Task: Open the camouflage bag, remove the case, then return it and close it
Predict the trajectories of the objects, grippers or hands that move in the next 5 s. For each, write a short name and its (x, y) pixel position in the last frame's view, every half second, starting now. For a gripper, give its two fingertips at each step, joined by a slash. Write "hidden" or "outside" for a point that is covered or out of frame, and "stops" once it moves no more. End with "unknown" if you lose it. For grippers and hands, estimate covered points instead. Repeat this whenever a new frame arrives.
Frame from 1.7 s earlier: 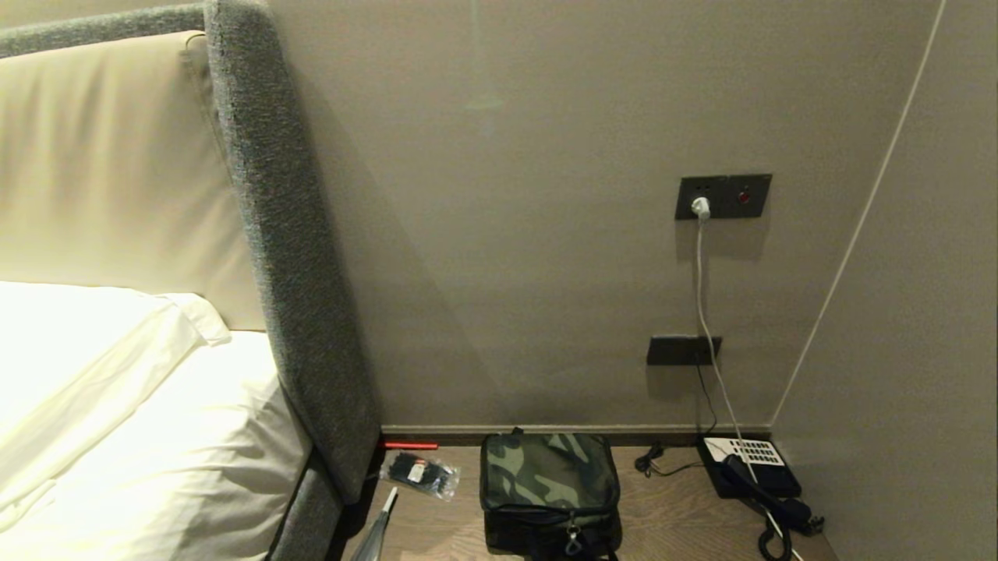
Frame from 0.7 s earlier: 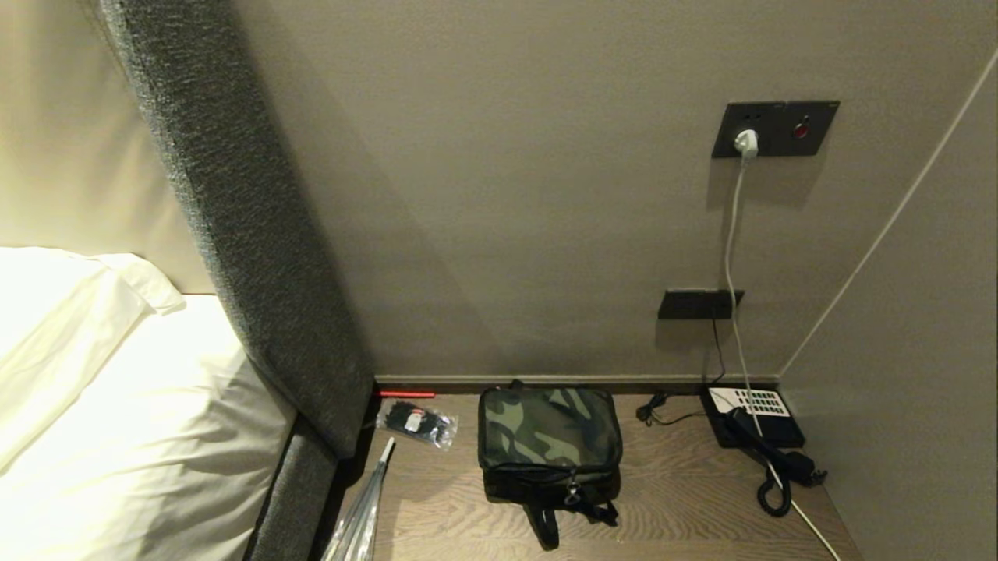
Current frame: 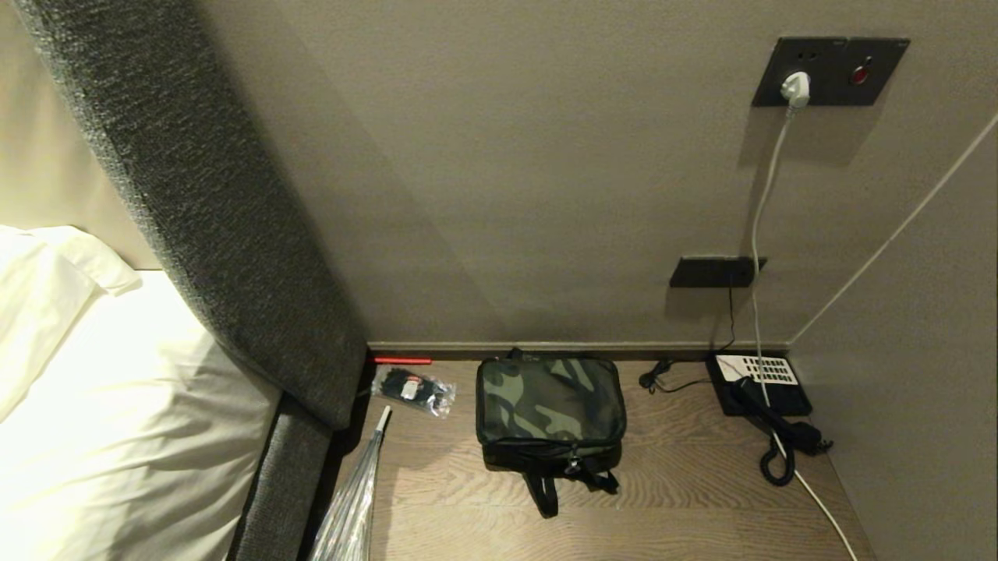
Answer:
camouflage bag: (550, 416) (552, 394) (553, 372) (556, 350) (559, 330) (561, 315) stops
robot's right gripper: outside outside outside outside outside outside outside outside (788, 447)/(790, 446) (625, 405)/(649, 398) (590, 424)/(633, 410)

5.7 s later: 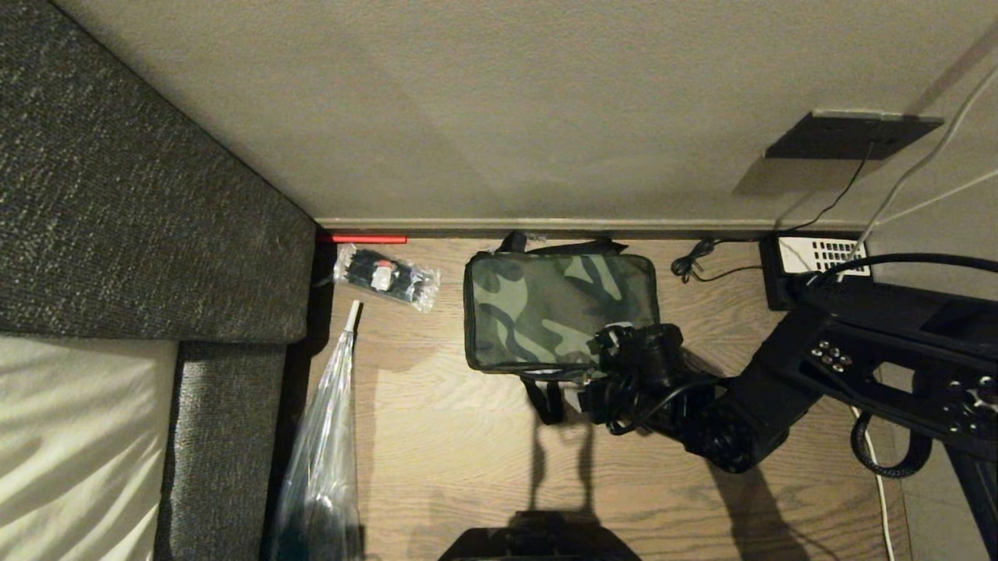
robot's right gripper: (567, 404)/(617, 390) (564, 395)/(617, 382) (562, 390)/(610, 379) (581, 387)/(588, 385) (592, 399)/(594, 398) (596, 416)/(629, 405) (563, 411)/(610, 394) (546, 424)/(596, 406) (548, 411)/(599, 396) (553, 393)/(606, 382) (551, 389)/(603, 379)

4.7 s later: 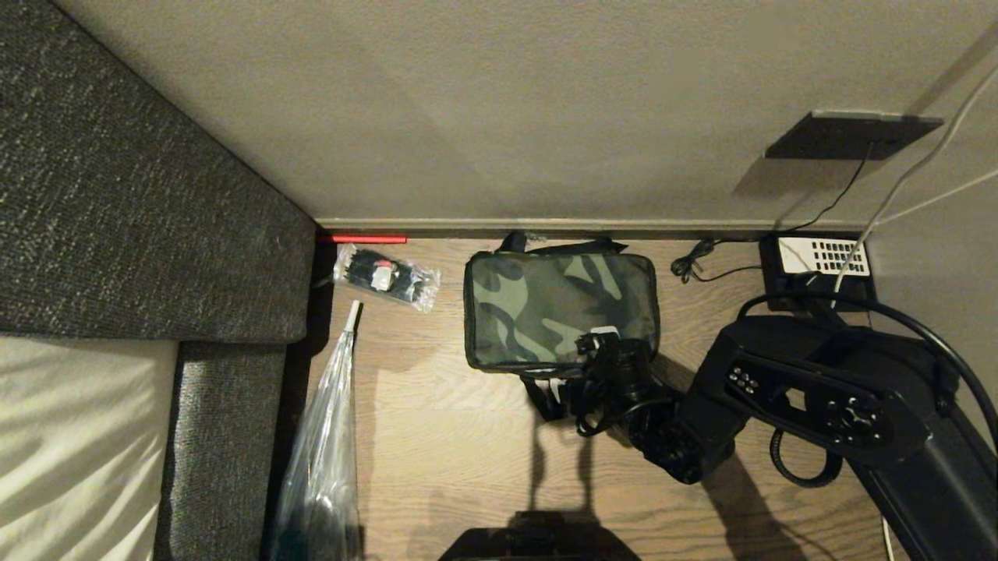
robot's right gripper: (552, 390)/(604, 380) (556, 387)/(597, 379) (573, 378)/(575, 378) (582, 393)/(584, 392) (596, 402)/(598, 401) (624, 406)/(626, 406) (644, 400)/(646, 399) (664, 395)/(666, 395) (672, 385)/(675, 385) (670, 365)/(672, 365) (669, 355)/(671, 354)

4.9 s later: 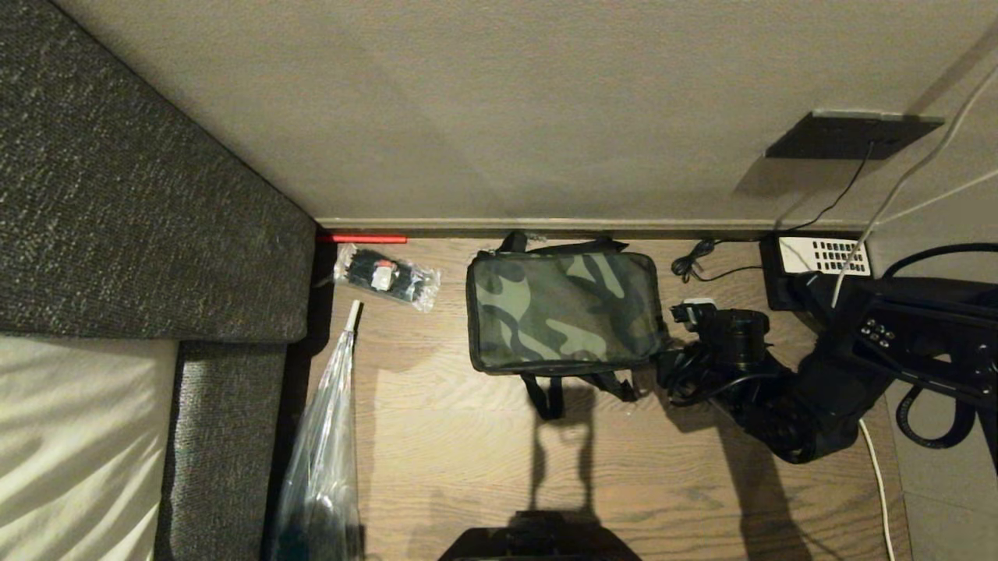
robot's right gripper: (669, 356)/(671, 356) (669, 351)/(671, 350) (669, 348)/(672, 348) (664, 340)/(666, 340) (664, 329)/(666, 330) (662, 317)/(664, 317) (659, 307)/(662, 307) (658, 297)/(660, 297) (659, 285)/(661, 285) (657, 277)/(659, 277) (656, 264)/(658, 264)

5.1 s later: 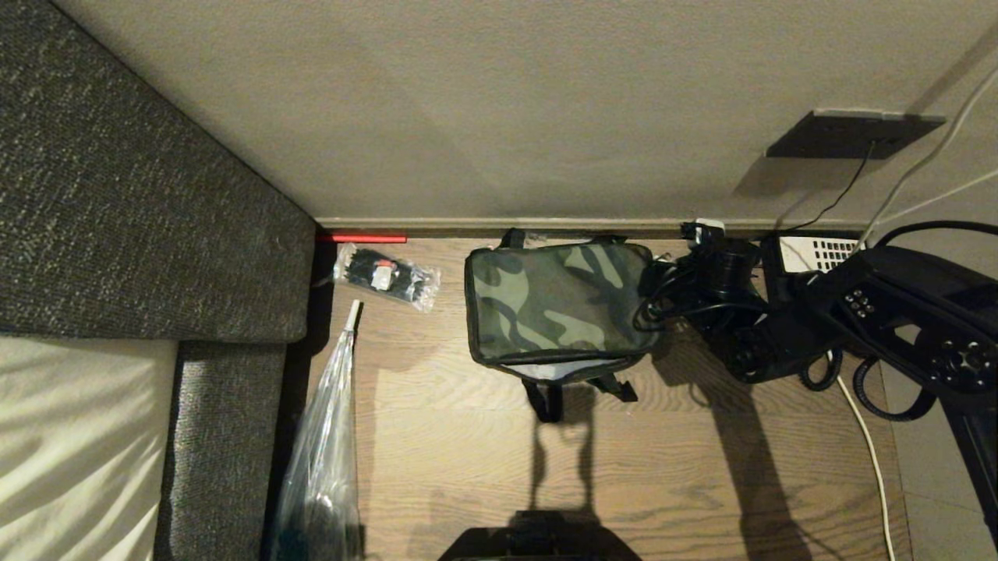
camouflage bag: (561, 310) (563, 310) (563, 310) (563, 310) (562, 310) (564, 311) (570, 314) (585, 315) stops
robot's right gripper: (656, 263)/(658, 263) (659, 265)/(662, 265) (662, 261)/(664, 262) (660, 250)/(662, 250) (659, 248)/(661, 248) (660, 257)/(662, 257) (683, 291)/(686, 291) (713, 304)/(716, 305) (699, 283)/(702, 283) (687, 285)/(703, 285) (679, 298)/(721, 298)

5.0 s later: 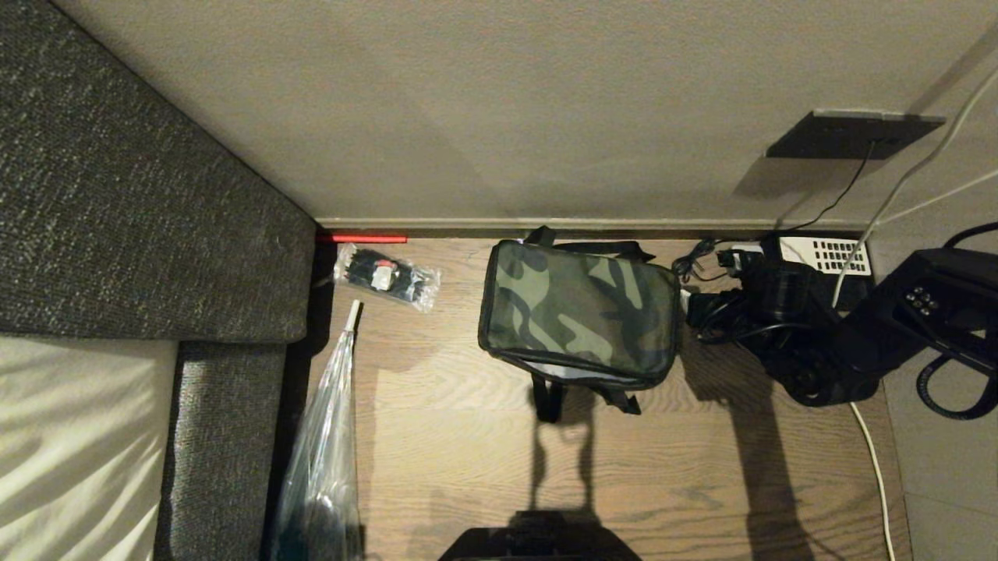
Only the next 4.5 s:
robot's right gripper: (679, 298)/(721, 298) (706, 309)/(762, 311) (655, 321)/(708, 336) (616, 336)/(667, 354) (628, 334)/(680, 348) (625, 343)/(677, 357) (611, 331)/(659, 352) (609, 314)/(649, 348) (621, 270)/(653, 315) (641, 219)/(670, 269)

